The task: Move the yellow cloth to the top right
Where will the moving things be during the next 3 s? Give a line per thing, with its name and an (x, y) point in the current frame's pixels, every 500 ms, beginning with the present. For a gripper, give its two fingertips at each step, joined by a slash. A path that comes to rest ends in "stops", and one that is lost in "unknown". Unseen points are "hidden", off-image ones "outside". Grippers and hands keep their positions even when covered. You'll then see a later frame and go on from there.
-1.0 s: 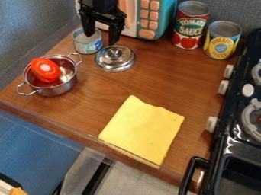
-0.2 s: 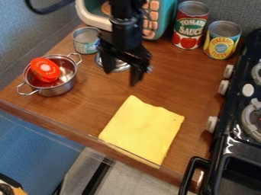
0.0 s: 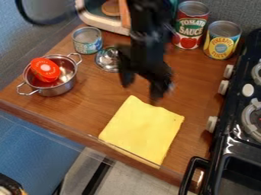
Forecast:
yellow cloth: (143, 130) (143, 130) (143, 130) (156, 114) (172, 83) (175, 76) (177, 71)
black robot gripper: (125, 87)/(153, 102) (125, 115)/(152, 136) (114, 131)/(139, 151) (130, 115)/(155, 131) (149, 87)/(174, 97) (155, 72)/(181, 83) (159, 64)/(185, 74)

